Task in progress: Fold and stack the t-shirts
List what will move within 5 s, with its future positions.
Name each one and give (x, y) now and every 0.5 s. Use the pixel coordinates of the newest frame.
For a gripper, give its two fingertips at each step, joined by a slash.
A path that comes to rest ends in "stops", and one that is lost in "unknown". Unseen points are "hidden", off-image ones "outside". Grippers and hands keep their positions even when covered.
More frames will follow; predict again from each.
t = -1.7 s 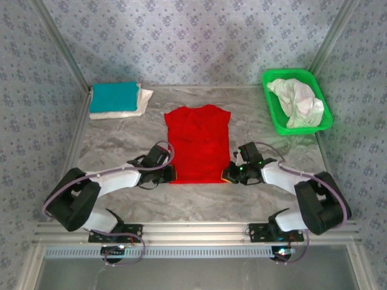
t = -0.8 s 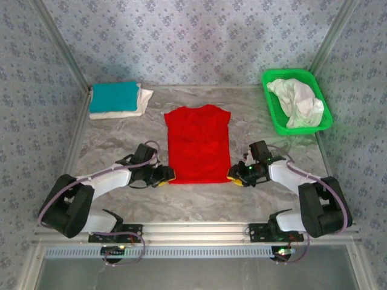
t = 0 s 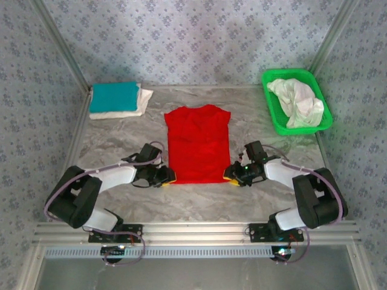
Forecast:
red t-shirt: (198, 144) (198, 143) (198, 142) (197, 153) (197, 145) (196, 138) (197, 134) stops
robot's left gripper: (170, 182)/(175, 180) (172, 178)/(172, 178) (172, 177)/(172, 177) (171, 186)/(171, 186) (168, 167)/(168, 167) (171, 135)/(171, 135) (169, 118)/(171, 118) (172, 105)/(176, 104) (179, 133)/(179, 133) (178, 131)/(178, 131) (164, 140)/(169, 138)
robot's right gripper: (224, 177)/(230, 181) (222, 174)/(230, 180) (226, 174)/(226, 174) (224, 186)/(224, 186) (224, 168)/(225, 169) (222, 135)/(223, 135) (222, 117)/(222, 117) (223, 105)/(223, 105) (211, 130)/(211, 130) (210, 131)/(211, 131) (209, 140)/(209, 140)

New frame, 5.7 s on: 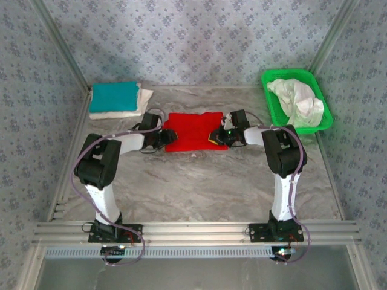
red t-shirt: (197, 132) (197, 132) (197, 132) (197, 131) (197, 131) (197, 130) (197, 129) (185, 119) (166, 105) (149, 93) (137, 92)
robot's left gripper: (169, 142)/(176, 138) (161, 144)/(170, 140) (170, 139)/(178, 135) (164, 140)/(173, 137) (163, 140)/(172, 136) (174, 134)/(181, 131) (180, 130)/(181, 130) (162, 108)/(163, 108) (149, 85)/(150, 85) (134, 79)/(135, 79) (119, 71)/(120, 71)
robot's right gripper: (209, 139)/(209, 139) (209, 139)/(209, 139) (209, 139)/(210, 139) (210, 139)/(210, 139) (210, 139)/(210, 139) (210, 139)/(210, 139) (213, 138)/(213, 138) (231, 105)/(236, 108) (233, 118)/(237, 121) (235, 121)/(239, 125) (235, 124)/(239, 128)

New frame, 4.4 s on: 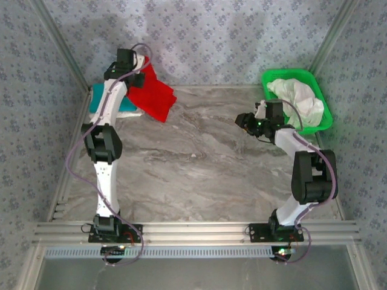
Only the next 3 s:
red t-shirt: (151, 94) (139, 92) (128, 91) (123, 95) stops
robot's left gripper: (136, 79)/(137, 79) (122, 70)/(122, 71) (107, 78)/(108, 78) (87, 90)/(103, 88) (75, 120)/(98, 111) (101, 153)/(122, 149) (111, 147)/(131, 146)
robot's right gripper: (235, 121)/(239, 124) (235, 123)/(239, 127) (235, 127)/(239, 131) (235, 124)/(240, 128) (239, 123)/(257, 127) (259, 142)/(280, 144) (257, 144)/(278, 145)

